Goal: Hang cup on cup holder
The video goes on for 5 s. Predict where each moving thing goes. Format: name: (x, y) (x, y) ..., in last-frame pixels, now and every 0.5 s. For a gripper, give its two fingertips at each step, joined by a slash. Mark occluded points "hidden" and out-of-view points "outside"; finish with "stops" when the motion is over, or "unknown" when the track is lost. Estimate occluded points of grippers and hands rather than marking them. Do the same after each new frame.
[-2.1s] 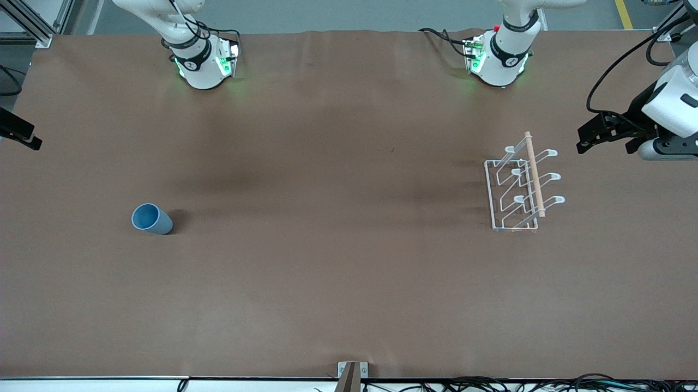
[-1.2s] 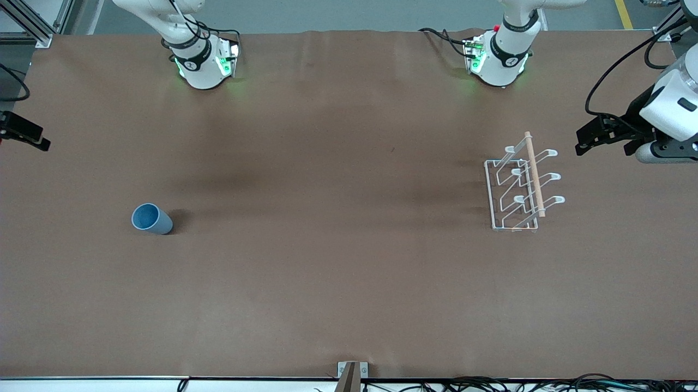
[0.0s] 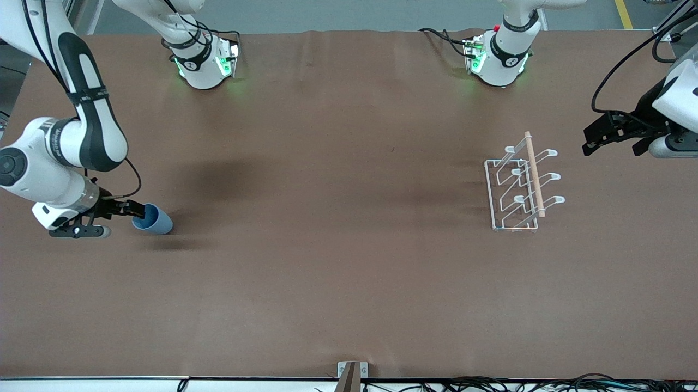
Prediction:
blue cup: (152, 219) (152, 219) (151, 219) (156, 220) (182, 215) (231, 203) (298, 171) (338, 146) (355, 133) stops
robot's left gripper: (586, 152)/(632, 152) (593, 141)/(640, 140) (590, 135)/(637, 135) (589, 135)/(636, 134) (589, 135)/(635, 135) (588, 135)/(634, 135) (570, 128)/(617, 140) (508, 107)/(539, 141) (419, 91)/(432, 130) (373, 94)/(380, 132) (356, 110)/(363, 147)
robot's right gripper: (109, 215)/(140, 215) (118, 223)/(147, 222) (134, 221)/(146, 221) (134, 222)/(135, 222) (132, 227)/(133, 226) (218, 207)/(219, 206) (291, 173)/(292, 173) (333, 147)/(334, 147) (348, 135)/(348, 134) stops

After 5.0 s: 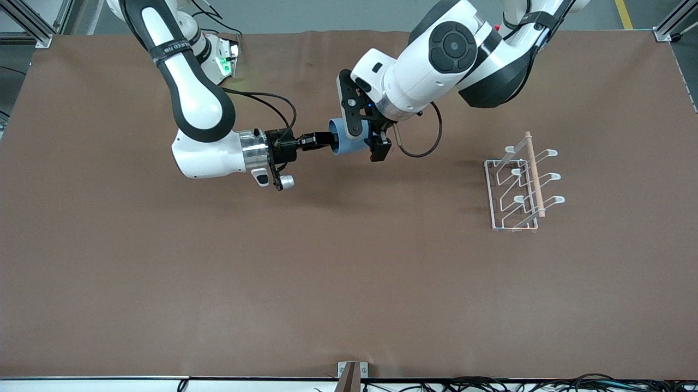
blue cup: (354, 135) (355, 135) (356, 135) (356, 136) (373, 146) (427, 151) (480, 158) (512, 177) (531, 200) (523, 199) (517, 203)
robot's left gripper: (357, 109)/(364, 146) (353, 115)/(361, 152) (352, 120)/(358, 151) (352, 123)/(358, 152) (372, 134)/(379, 162) (428, 142)/(434, 168) (486, 147)/(493, 173) (518, 166)/(521, 193) (542, 188)/(541, 216) (537, 187)/(534, 213) (536, 181)/(537, 210)
robot's right gripper: (348, 136)/(348, 136) (350, 135)/(350, 134) (350, 135)/(351, 134) (350, 136)/(351, 136) (325, 159)/(330, 159) (218, 194)/(235, 196) (110, 204)/(137, 209) (56, 188)/(92, 192) (3, 154)/(46, 159) outside/(41, 150) (2, 144)/(47, 148)

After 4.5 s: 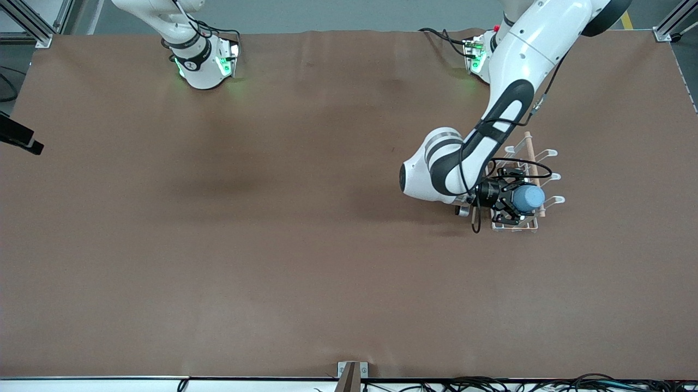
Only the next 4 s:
blue cup: (523, 199) (518, 203) (512, 206) stops
robot's left gripper: (537, 187)/(535, 213) (536, 181)/(537, 210) (544, 181)/(557, 212) (544, 187)/(586, 204) (575, 175)/(625, 183) (581, 145)/(628, 145) (596, 143)/(644, 141) (617, 142)/(665, 139) (596, 139)/(644, 138)

